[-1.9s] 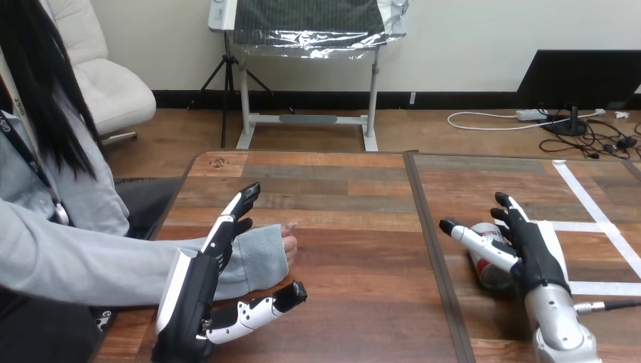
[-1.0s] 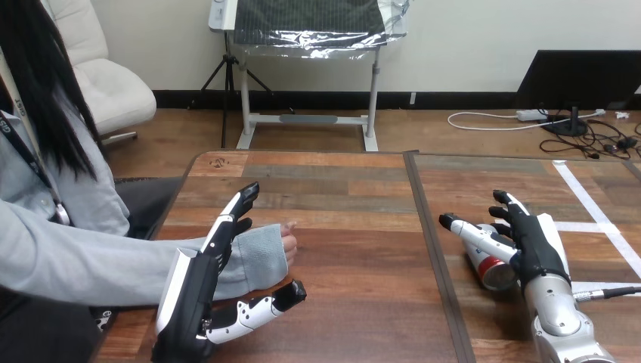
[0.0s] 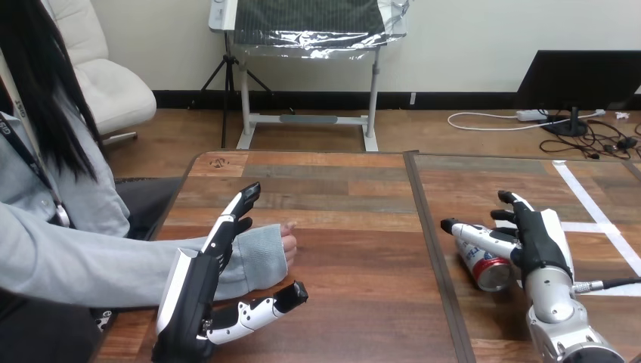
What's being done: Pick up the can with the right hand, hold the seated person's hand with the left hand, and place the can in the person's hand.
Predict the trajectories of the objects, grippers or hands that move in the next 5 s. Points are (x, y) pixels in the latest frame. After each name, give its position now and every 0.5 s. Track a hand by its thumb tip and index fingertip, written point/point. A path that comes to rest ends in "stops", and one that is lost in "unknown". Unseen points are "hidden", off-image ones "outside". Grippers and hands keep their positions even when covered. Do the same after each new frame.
right robot hand: (443, 224)/(500, 194) (440, 223)/(497, 193) (438, 223)/(494, 192) (435, 224)/(490, 192) (430, 228)/(484, 192) (427, 234)/(477, 195) (428, 241)/(472, 201) (431, 253)/(470, 208) (434, 266)/(468, 214) (438, 275)/(467, 218) (443, 282)/(472, 222)
person's hand: (296, 223)/(294, 240) (296, 225)/(294, 241) (296, 226)/(294, 242) (297, 228)/(293, 243) (297, 230)/(293, 245) (298, 232)/(292, 247) (298, 233)/(292, 248) stops

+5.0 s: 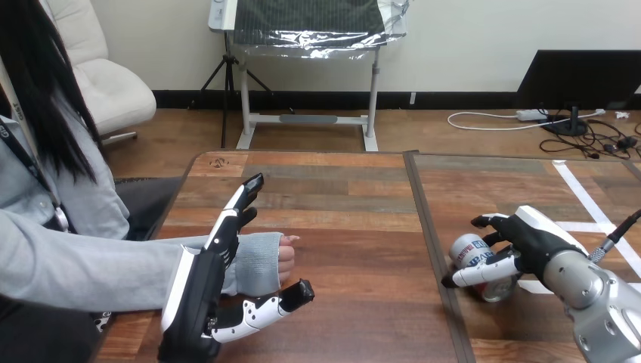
silver and red can: (484, 268) (485, 269) (479, 272) (473, 275) (471, 274) (470, 272) (473, 267) (476, 263) (479, 260) (474, 258) (465, 255)
right robot hand: (443, 282)/(472, 222) (451, 288)/(474, 227) (453, 288)/(470, 237) (455, 289)/(466, 248) (452, 281)/(463, 243) (448, 272)/(461, 236) (447, 264)/(461, 229) (447, 259)/(461, 224) (447, 259)/(462, 222) (450, 262)/(463, 218) (454, 269)/(465, 219)

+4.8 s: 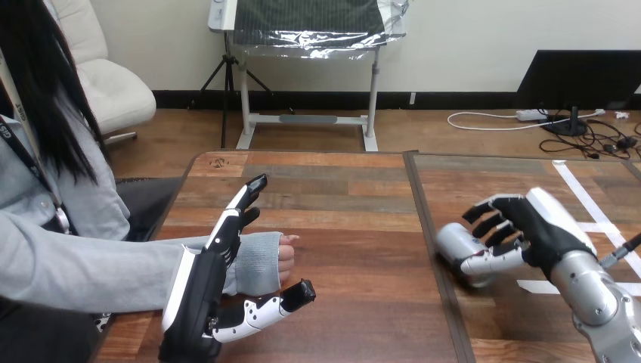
silver and red can: (467, 255) (463, 254) (459, 254) (464, 254) (469, 254) (471, 254) (478, 253) (486, 252) (495, 250) (503, 250) (509, 249)
right robot hand: (454, 266)/(464, 217) (455, 274)/(466, 223) (456, 282)/(468, 230) (458, 280)/(474, 228) (451, 269)/(475, 219) (448, 258)/(478, 214) (450, 248)/(485, 205) (451, 238)/(493, 196) (457, 232)/(501, 194) (457, 238)/(502, 202) (455, 245)/(498, 211)

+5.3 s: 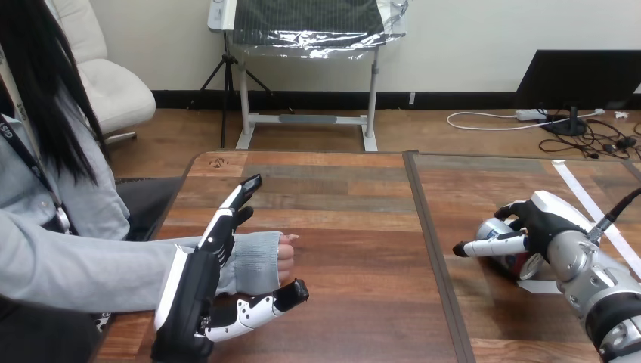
silver and red can: (510, 249) (509, 250) (504, 253) (499, 256) (495, 260) (485, 260) (475, 261) (465, 262) (452, 254) (442, 245) (436, 237)
right robot hand: (455, 250)/(495, 216) (454, 254)/(492, 219) (461, 263)/(490, 225) (468, 272)/(489, 231) (475, 282)/(488, 237) (465, 282)/(477, 236) (455, 283)/(467, 236) (445, 284)/(457, 236) (433, 277)/(445, 226) (424, 269)/(434, 216) (418, 262)/(426, 207)

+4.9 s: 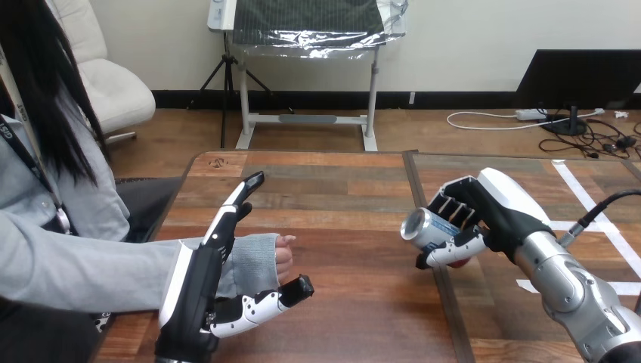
silver and red can: (437, 238) (432, 233) (432, 234) (431, 236) (430, 238) (429, 239) (429, 240) (429, 240) (426, 243) (423, 245) (421, 246)
left robot hand: (311, 285)/(262, 173) (316, 287)/(266, 173) (302, 284)/(251, 168) (276, 282)/(236, 167) (250, 279)/(220, 165) (238, 274)/(221, 168) (236, 282)/(229, 184) (233, 303)/(233, 218) (231, 301)/(238, 226) (231, 298)/(241, 230) (226, 296)/(239, 234)
right robot hand: (419, 263)/(428, 208) (415, 258)/(422, 203) (414, 259)/(421, 205) (413, 261)/(420, 206) (412, 262)/(419, 208) (411, 264)/(418, 209) (411, 264)/(418, 210) (411, 265)/(418, 210) (409, 270)/(414, 214) (406, 272)/(410, 215) (404, 273)/(408, 217)
person's hand: (294, 238)/(289, 252) (293, 236)/(289, 251) (293, 238)/(289, 252) (300, 241)/(294, 255) (306, 244)/(298, 258) (307, 244)/(298, 257) (307, 245)/(297, 258) (307, 247)/(297, 260) (309, 250)/(299, 262) (310, 255)/(299, 267) (311, 256)/(298, 268)

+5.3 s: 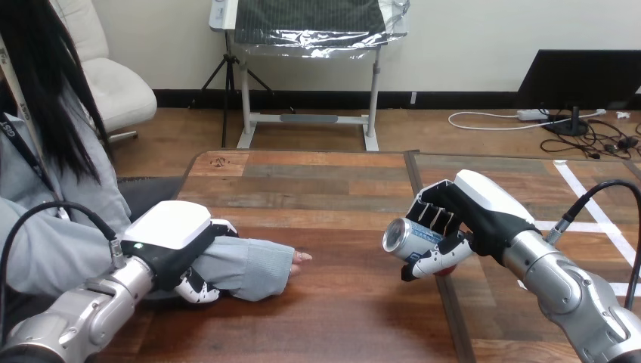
silver and red can: (420, 247) (420, 247) (420, 248) (421, 249) (420, 249) (419, 249) (418, 249) (416, 249) (411, 249) (403, 251) (398, 254)
left robot hand: (222, 295)/(237, 237) (220, 294)/(234, 238) (218, 293)/(231, 240) (220, 293)/(231, 240) (222, 293)/(232, 240) (228, 296)/(238, 241) (234, 299)/(243, 243) (241, 303)/(250, 244) (247, 309)/(259, 248) (251, 315)/(264, 251) (252, 318)/(265, 253)
right robot hand: (404, 274)/(407, 218) (404, 274)/(406, 218) (404, 275)/(406, 219) (405, 276)/(407, 220) (404, 276)/(406, 220) (404, 276)/(405, 220) (403, 276)/(403, 221) (402, 277)/(401, 222) (396, 277)/(395, 222) (389, 279)/(387, 225) (385, 283)/(381, 228)
person's hand: (311, 257)/(298, 268) (311, 256)/(299, 267) (311, 255)/(300, 267) (311, 253)/(301, 266) (312, 253)/(301, 266) (315, 254)/(305, 268) (318, 256)/(309, 270) (321, 255)/(316, 271) (326, 253)/(335, 275) (330, 252)/(353, 287) (332, 251)/(362, 297)

